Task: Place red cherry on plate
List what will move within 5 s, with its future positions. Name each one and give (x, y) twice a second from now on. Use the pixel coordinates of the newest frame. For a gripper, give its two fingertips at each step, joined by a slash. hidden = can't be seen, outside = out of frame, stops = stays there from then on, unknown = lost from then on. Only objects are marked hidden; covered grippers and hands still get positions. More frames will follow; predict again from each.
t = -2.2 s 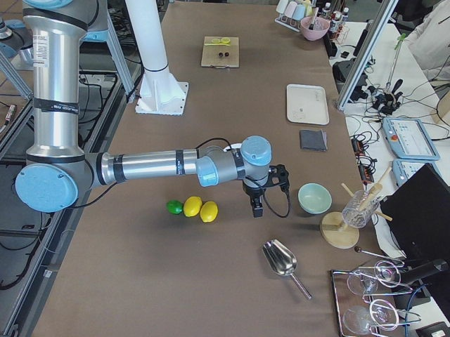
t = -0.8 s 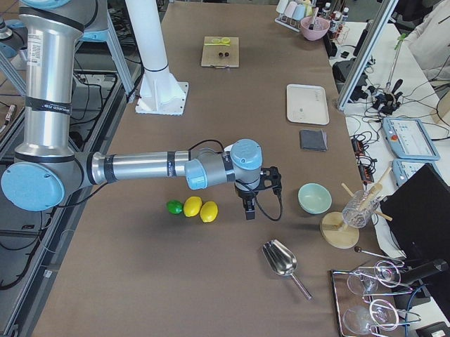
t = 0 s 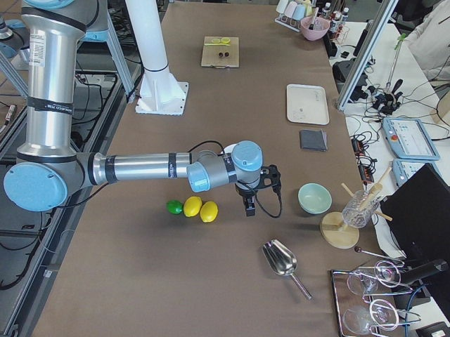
white round plate: (238, 160) (238, 160) (238, 160) (239, 158) (239, 151) (240, 144) (239, 126) (235, 101) (230, 99) stops
left gripper: outside outside outside outside outside outside outside (243, 31)/(243, 29) (234, 44)/(234, 42) (230, 49)/(230, 47) (228, 53)/(228, 51)
right gripper: (251, 216)/(250, 212) (250, 205)/(250, 202) (249, 195)/(249, 192) (248, 185)/(248, 182) (249, 177)/(249, 174) (250, 169)/(249, 167) (247, 147)/(247, 144) (241, 117)/(241, 114) (232, 115)/(231, 113) stops

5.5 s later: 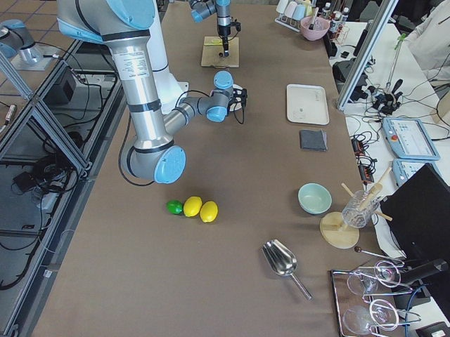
dark red cherry: (226, 54) (226, 54) (227, 61) (227, 72) (228, 84) (227, 91) (226, 97) stops
dark red cherry: (221, 54) (221, 55) (222, 62) (222, 73) (222, 85) (221, 93) (220, 99) stops
left gripper: (226, 56)/(226, 54) (227, 56)/(227, 54) (227, 63)/(227, 61) (227, 74)/(227, 72) (228, 85)/(228, 83) (230, 87)/(230, 85) (233, 84)/(233, 82) (238, 68)/(238, 66) (246, 36)/(246, 34) outside outside
right gripper: (228, 115)/(227, 112) (227, 115)/(227, 112) (230, 121)/(230, 118) (236, 130)/(236, 127) (242, 138)/(242, 136) (245, 147)/(245, 144) (247, 155)/(247, 153) (250, 169)/(250, 166) (255, 190)/(255, 187) (258, 204)/(257, 200) (258, 211)/(257, 207)

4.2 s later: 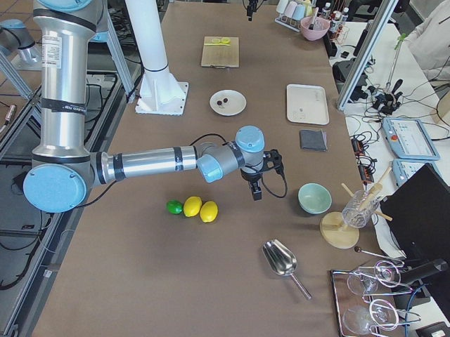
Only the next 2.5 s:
right gripper: (257, 200)/(257, 197) (258, 207)/(257, 204) (258, 214)/(257, 211) stops

